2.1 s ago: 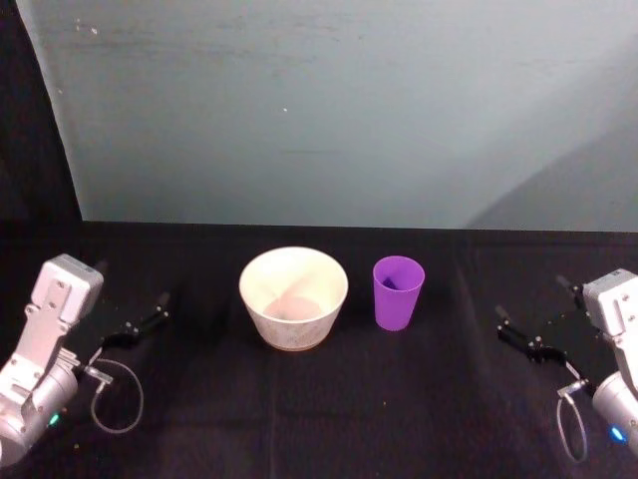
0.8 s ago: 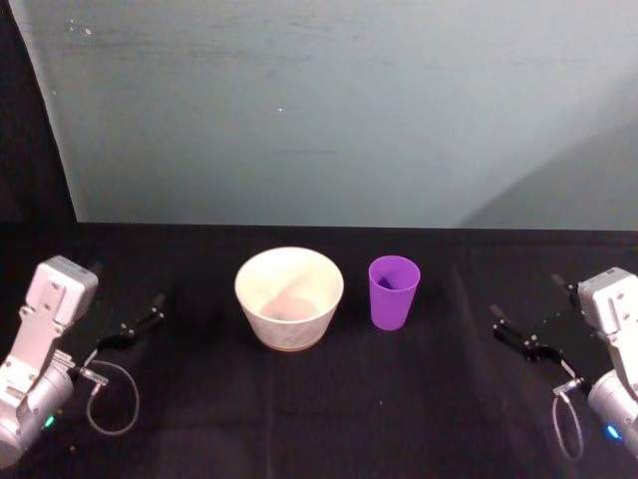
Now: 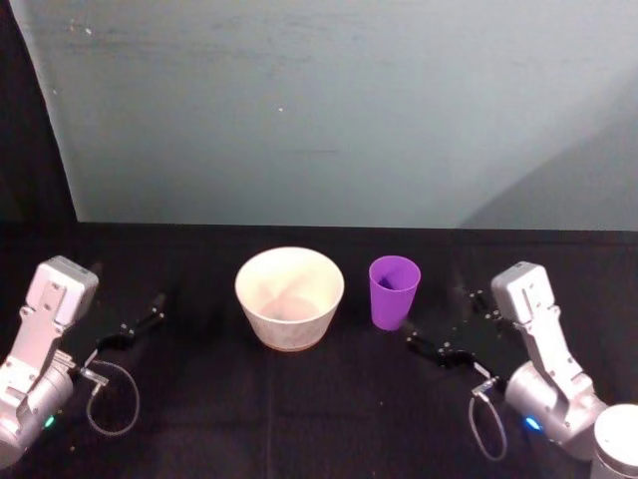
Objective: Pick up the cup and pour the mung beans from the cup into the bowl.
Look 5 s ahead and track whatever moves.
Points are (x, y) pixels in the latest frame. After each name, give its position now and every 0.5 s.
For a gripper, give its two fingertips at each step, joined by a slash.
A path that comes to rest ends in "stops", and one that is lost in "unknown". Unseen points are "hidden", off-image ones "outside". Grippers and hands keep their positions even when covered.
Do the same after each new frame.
purple cup: (394, 292) (394, 292) (394, 292) (394, 290) (394, 276) (395, 261) (395, 240) stops
robot's right gripper: (406, 327)/(454, 295) (380, 313)/(426, 286) (368, 300)/(413, 275) (364, 298)/(408, 273) (370, 290)/(404, 272) (371, 261)/(406, 242) (369, 244)/(405, 224) stops

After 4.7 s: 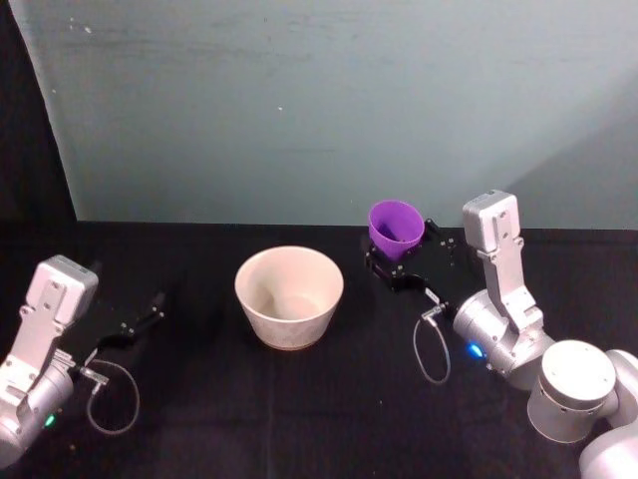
purple cup: (394, 239) (394, 239) (394, 239) (394, 239) (394, 239) (393, 238) (386, 226) (366, 218) (347, 220) (332, 229) (323, 233)
robot's right gripper: (368, 243)/(405, 223) (368, 243)/(405, 223) (368, 243)/(405, 223) (368, 243)/(405, 223) (368, 243)/(405, 223) (368, 243)/(405, 223) (360, 228)/(396, 204) (348, 233)/(374, 197) (335, 238)/(352, 196) (329, 250)/(333, 206) (316, 250)/(314, 207)

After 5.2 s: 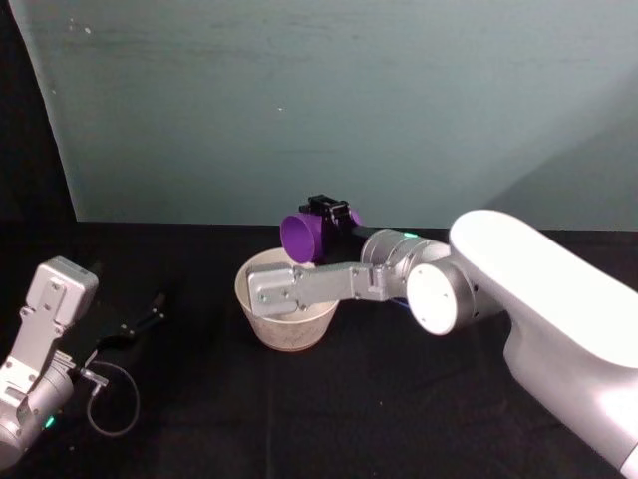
purple cup: (320, 235) (318, 237) (317, 238) (314, 242) (309, 246) (303, 250) (298, 254) (317, 239) (340, 228) (379, 228) (404, 245)
green mung beans: hidden (307, 254) (298, 260) (291, 279) (290, 288) (288, 297) (287, 305) stops
robot's right gripper: (315, 255)/(309, 212) (317, 257)/(304, 217) (317, 258)/(301, 219) (316, 261)/(298, 225) (315, 259)/(291, 227) (309, 269)/(274, 250) (311, 267)/(276, 250) (311, 266)/(276, 249) (344, 242)/(326, 206) (370, 251)/(386, 210) (384, 259)/(420, 233)

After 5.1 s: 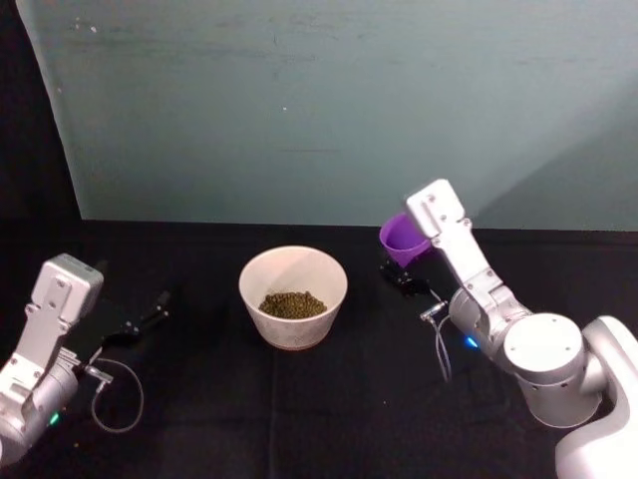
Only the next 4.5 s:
purple cup: (408, 249) (401, 258) (395, 268) (390, 277) (390, 281) (391, 285) stops
robot's right gripper: (385, 259)/(422, 235) (374, 256)/(410, 238) (369, 274)/(404, 258) (368, 279)/(403, 263) (362, 283)/(411, 260) (383, 230)/(437, 205) (453, 232)/(511, 218) (457, 248)/(515, 236) stops

